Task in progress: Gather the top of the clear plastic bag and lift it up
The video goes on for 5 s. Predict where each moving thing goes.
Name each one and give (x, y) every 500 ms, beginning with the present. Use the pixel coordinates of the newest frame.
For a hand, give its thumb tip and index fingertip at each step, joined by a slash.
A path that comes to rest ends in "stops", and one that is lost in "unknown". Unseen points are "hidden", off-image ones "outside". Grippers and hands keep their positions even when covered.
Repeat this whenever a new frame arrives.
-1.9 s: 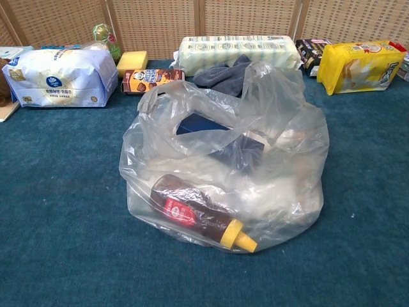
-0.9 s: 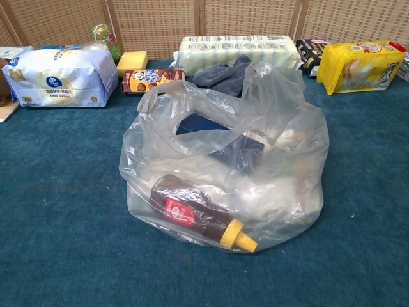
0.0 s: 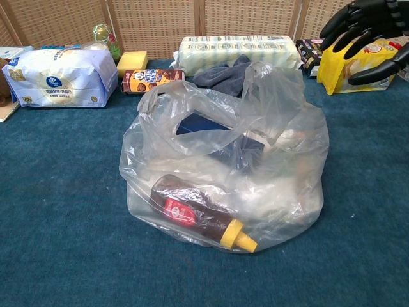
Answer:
clear plastic bag: (228, 161) (228, 161) (228, 161) (228, 161) (228, 162) (228, 162) (227, 161) (229, 154) (231, 146) (227, 135) (231, 143)
right robot hand: (350, 81)/(321, 36) (330, 98)/(300, 57) (307, 115)/(278, 74) (274, 113)/(250, 67) (265, 109)/(242, 67) (267, 121)/(245, 81) (242, 111)/(221, 92) (229, 45)/(219, 54) (238, 5)/(232, 14) (253, 0)/(244, 0) (238, 0)/(226, 0)

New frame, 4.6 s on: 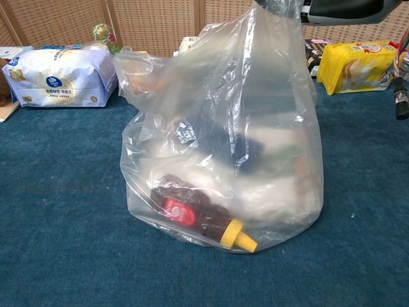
clear plastic bag: (226, 132) (233, 146) (236, 136) (245, 123) (249, 122) (252, 122) (252, 123) (251, 124) (250, 124) (250, 123) (244, 120)
left robot hand: outside outside outside outside outside outside (75, 50)/(85, 14) (131, 62)/(152, 17) (177, 63)/(207, 17) (199, 17)/(222, 5) outside
right robot hand: (256, 0)/(246, 0) (233, 0)/(220, 0) (275, 0)/(264, 0) (323, 0)/(313, 0) (341, 0)/(330, 0) (345, 0)/(333, 0) (329, 0)/(317, 0) (320, 0)/(308, 0) (315, 0)/(303, 0) (316, 0)/(303, 0) (308, 0)/(293, 0)

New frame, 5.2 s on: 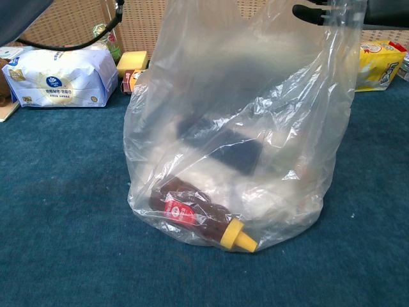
clear plastic bag: (242, 120) (238, 125) (242, 128) (241, 129) (240, 133) (240, 134) (241, 134) (243, 132) (245, 129) (249, 127) (253, 127)
right robot hand: (304, 0)/(288, 0) (281, 0)/(264, 0) (268, 0)/(252, 0) (251, 0)/(234, 0) (240, 0)/(223, 0) (236, 0)/(220, 0) (239, 0)/(223, 0) (253, 0)/(242, 0) (272, 0)/(266, 0) (288, 0)/(279, 0) (298, 0)/(289, 0)

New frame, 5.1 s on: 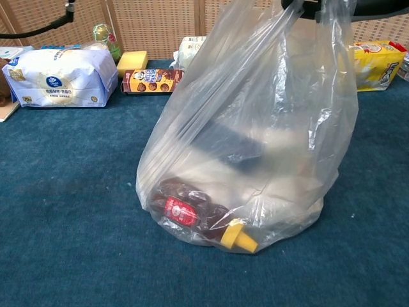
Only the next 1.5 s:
clear plastic bag: (253, 127) (262, 120) (273, 115) (305, 90)
brown squeeze bottle with yellow cap: (199, 212) (206, 209) (219, 198) (263, 163)
dark blue box: (220, 142) (227, 141) (248, 142) (289, 109)

